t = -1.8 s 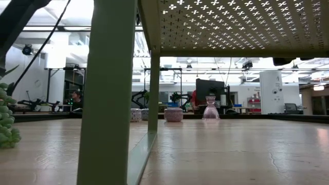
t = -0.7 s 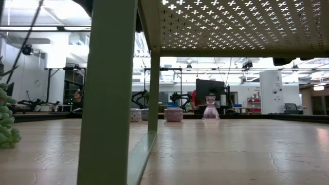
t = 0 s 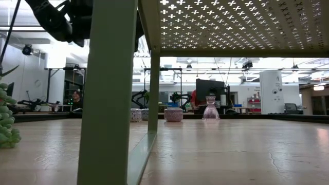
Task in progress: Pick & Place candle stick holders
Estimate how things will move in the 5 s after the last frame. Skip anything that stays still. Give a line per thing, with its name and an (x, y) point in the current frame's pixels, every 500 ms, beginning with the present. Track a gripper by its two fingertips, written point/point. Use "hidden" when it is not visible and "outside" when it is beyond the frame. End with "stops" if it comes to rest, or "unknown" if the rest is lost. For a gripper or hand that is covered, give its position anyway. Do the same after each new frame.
pink ribbed glass candle holder: (211, 108) (211, 108) (211, 108) (211, 108) (211, 108) (211, 108) (211, 108) (211, 108) (207, 107) (205, 101) (207, 86)
left gripper: (134, 49)/(142, 45) (137, 31)/(145, 31) (137, 34)/(145, 34) stops
right gripper: (246, 44)/(253, 44) (239, 49)/(247, 49) (226, 60)/(234, 62) (209, 77)/(215, 79) (204, 92)/(218, 96) (203, 97)/(219, 100) (205, 98)/(218, 100) (207, 98)/(218, 99) (206, 94)/(216, 96) (204, 87)/(212, 89) (206, 70)/(212, 71)

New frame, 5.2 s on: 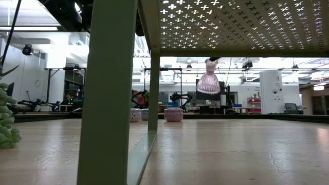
pink ribbed glass candle holder: (209, 77) (212, 57) hidden hidden hidden hidden hidden hidden hidden hidden hidden
right gripper: (209, 60)/(215, 61) (211, 37)/(217, 38) outside outside outside outside outside outside outside outside outside

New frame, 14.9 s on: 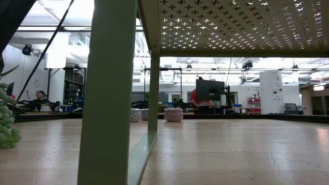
left gripper: outside outside outside outside outside outside outside outside (137, 32)/(145, 32) (132, 41)/(140, 41) (131, 45)/(139, 44)

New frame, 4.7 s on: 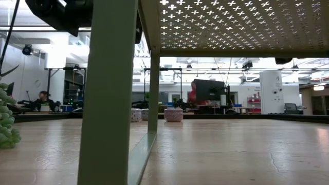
left gripper: (132, 43)/(139, 43) (131, 46)/(138, 46) (130, 50)/(137, 49) (128, 62)/(137, 61) (125, 76)/(137, 75) (123, 90)/(138, 89) (120, 105)/(136, 103) (124, 115)/(136, 114) (129, 114)/(137, 113) (133, 93)/(141, 92) (137, 71)/(145, 70)

